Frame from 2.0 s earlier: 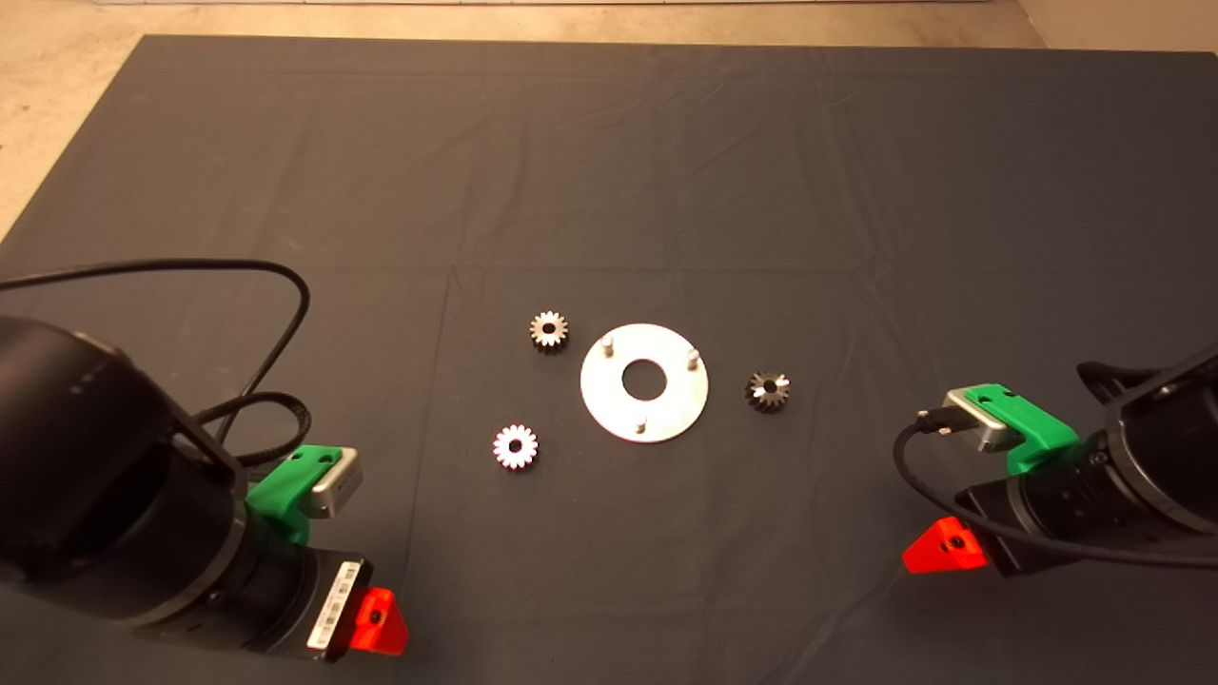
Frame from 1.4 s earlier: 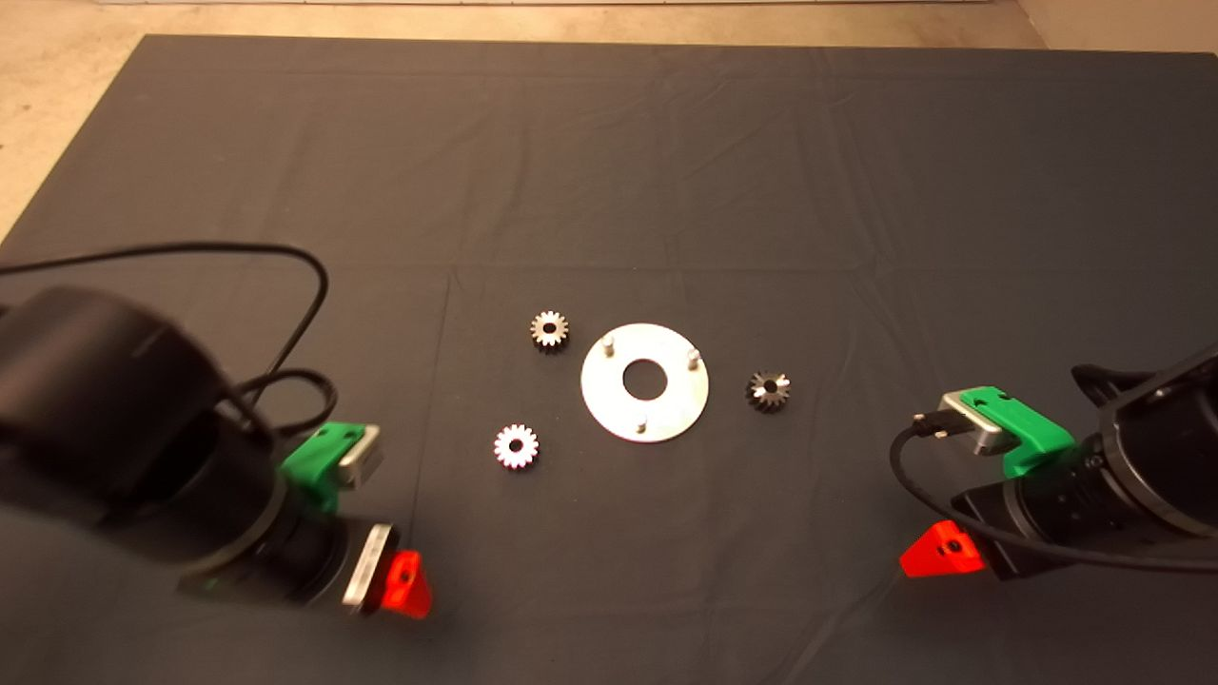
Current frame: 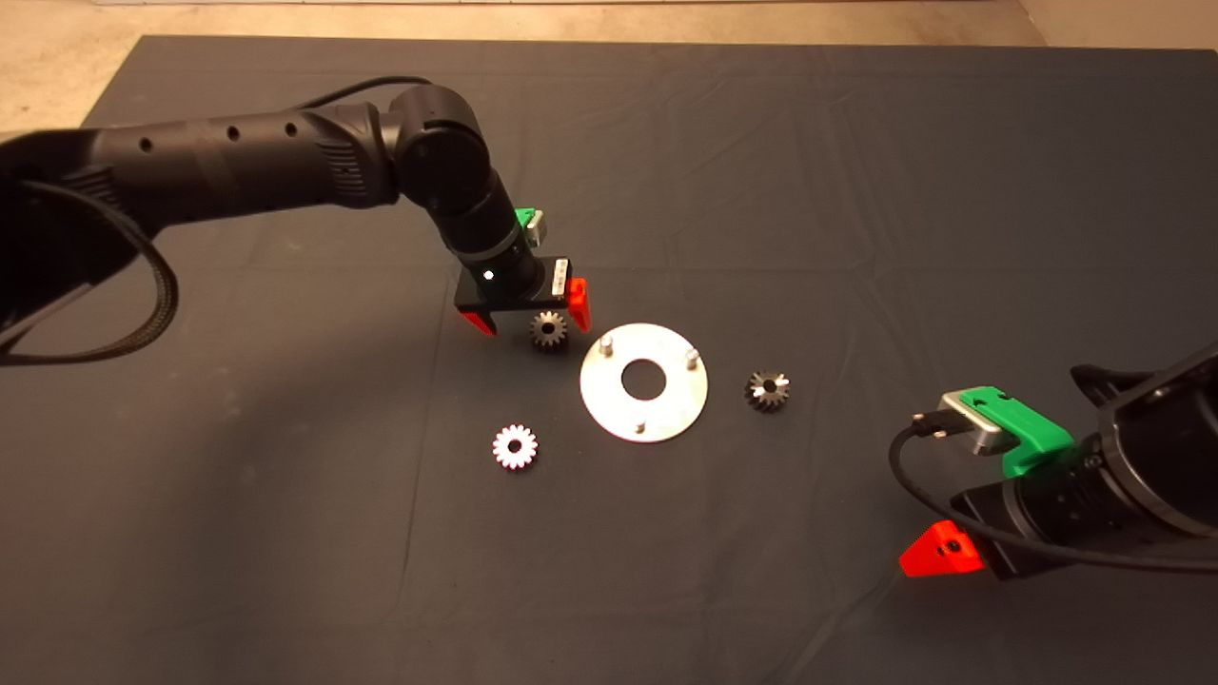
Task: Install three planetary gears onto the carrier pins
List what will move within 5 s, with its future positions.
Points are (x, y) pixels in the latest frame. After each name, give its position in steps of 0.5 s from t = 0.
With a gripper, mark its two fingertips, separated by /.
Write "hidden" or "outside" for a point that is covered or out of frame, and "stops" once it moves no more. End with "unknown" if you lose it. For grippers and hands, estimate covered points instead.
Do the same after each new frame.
robot's left gripper: (502, 336)/(580, 328) (514, 322)/(588, 317) (511, 330)/(580, 331) (521, 331)/(582, 334) (525, 331)/(578, 334) (528, 332)/(577, 334) (532, 340)/(578, 340) (530, 340)/(575, 339) (545, 336)/(585, 334) stops

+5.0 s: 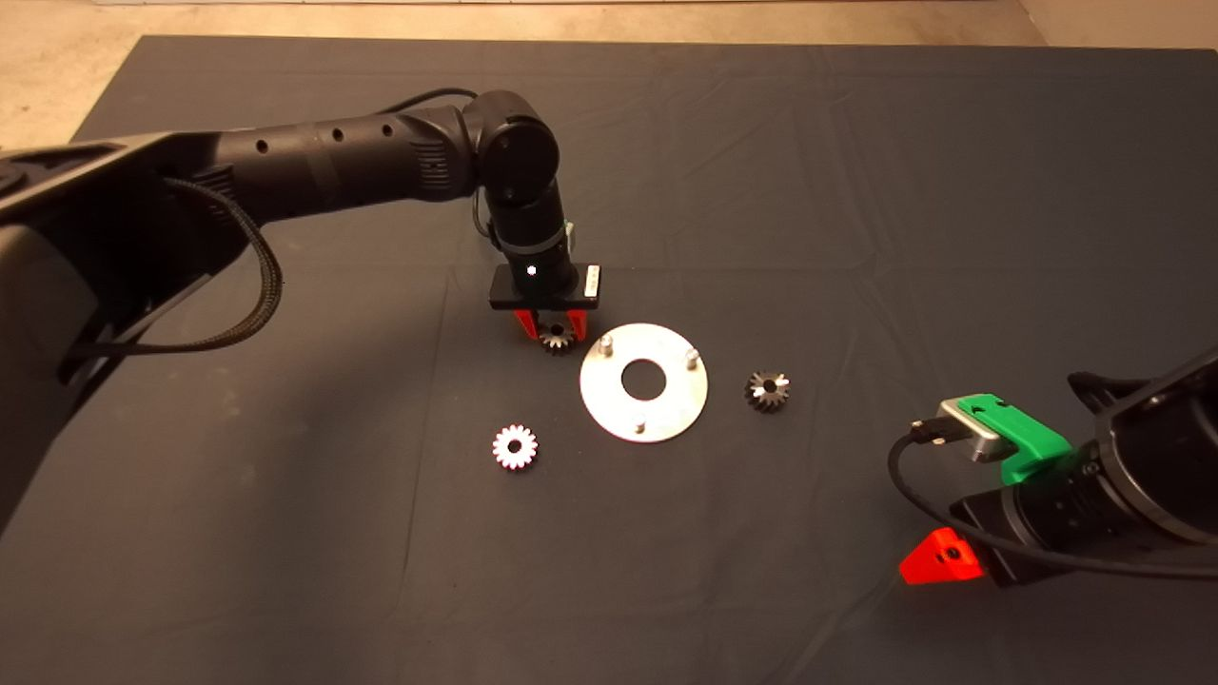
silver planetary gear: (556, 333) (548, 332) (542, 332) (556, 333) (564, 334) (581, 344) (597, 348) (605, 349) stops
robot's left gripper: (547, 339)/(578, 337) (545, 338)/(573, 337) (513, 340)/(542, 338) (558, 329)/(587, 331) (556, 335)/(586, 337) (566, 341)/(596, 343) (590, 344)/(620, 346) (596, 345)/(626, 348) (601, 343)/(631, 347) (600, 335)/(629, 340) (602, 333)/(632, 338)

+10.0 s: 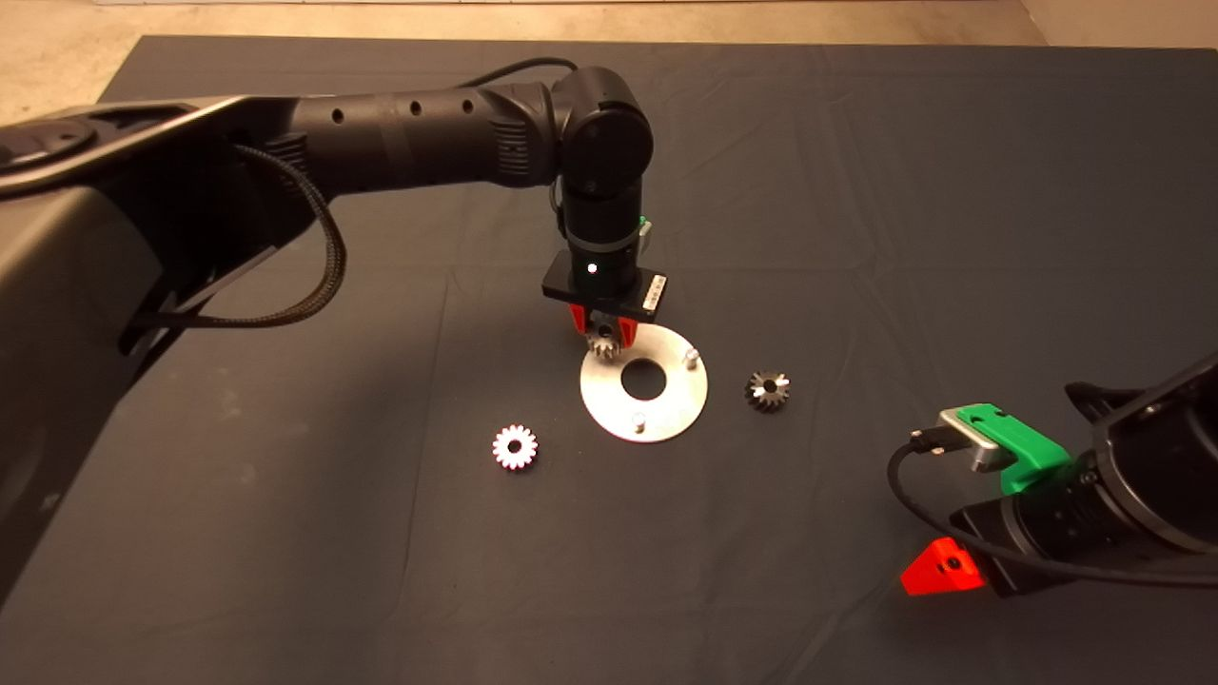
robot's left gripper: (596, 336)/(625, 342) (593, 335)/(627, 342) (587, 331)/(632, 344) (481, 408)/(542, 419) (450, 435)/(516, 434) (508, 435)/(570, 421) (489, 441)/(548, 423) (463, 444)/(521, 423) (467, 467)/(534, 444) (479, 478)/(548, 462) (481, 495)/(549, 485)
robot's right gripper: (917, 585)/(1017, 561) (917, 584)/(1017, 561) (917, 585)/(1017, 561) (908, 542)/(994, 509) (898, 471)/(976, 439) (874, 432)/(944, 390) (865, 418)/(935, 376) (836, 392)/(906, 352) stops

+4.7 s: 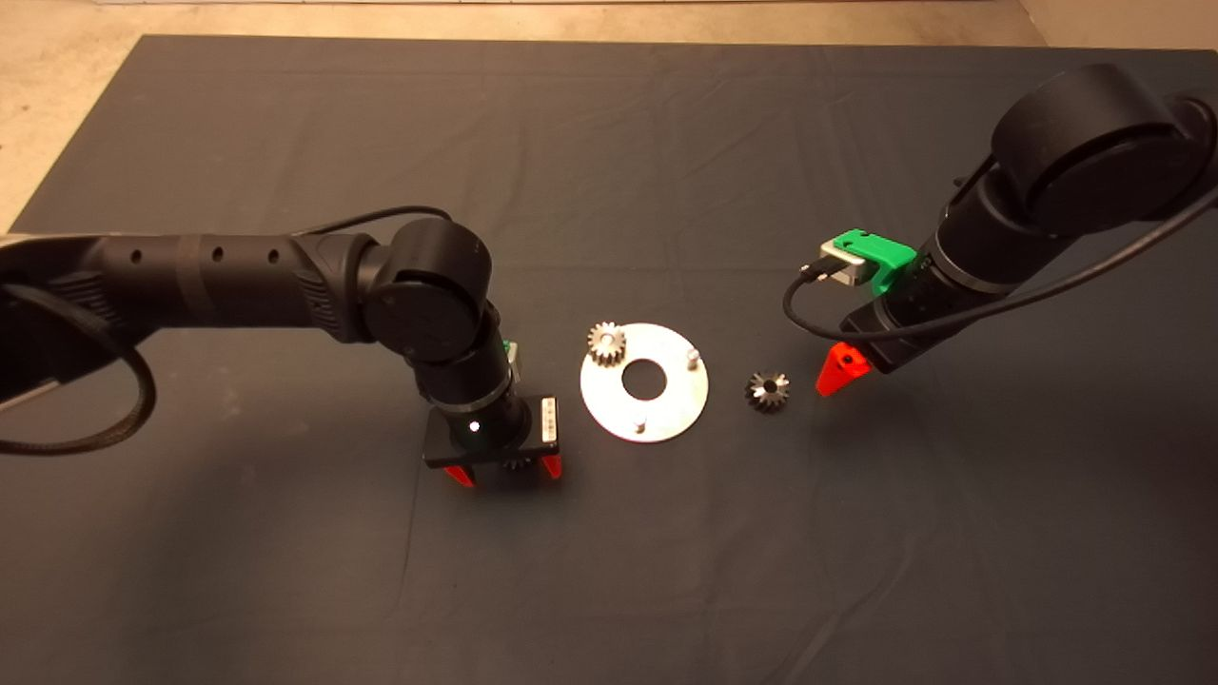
robot's left gripper: (481, 485)/(550, 473) (481, 488)/(548, 476) (513, 469)/(578, 460) (502, 464)/(566, 454) (482, 458)/(544, 448) (491, 464)/(545, 456) (497, 467)/(545, 459) stops

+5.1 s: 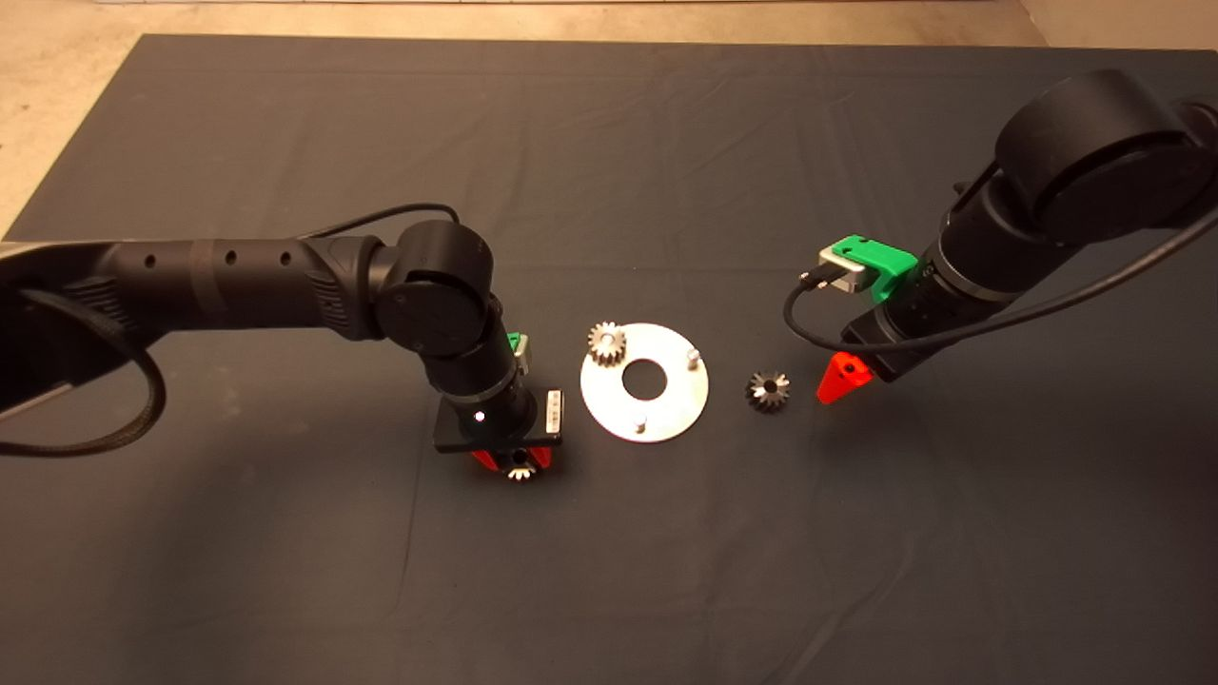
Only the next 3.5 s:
silver planetary gear: (520, 460) (520, 460) (520, 459) (524, 431) (529, 403) (583, 427) (627, 440) (626, 419)
robot's left gripper: (506, 467)/(541, 462) (506, 463)/(541, 459) (508, 460)/(541, 456) (510, 460)/(540, 457) (514, 423)/(545, 422) (567, 437)/(600, 440) (612, 446)/(645, 452) (623, 420)/(656, 426)
robot's right gripper: (830, 395)/(899, 354) (830, 395)/(899, 354) (830, 395)/(899, 354) (830, 395)/(899, 354) (830, 395)/(899, 354) (838, 394)/(909, 354) (855, 391)/(927, 353) (856, 391)/(928, 354)

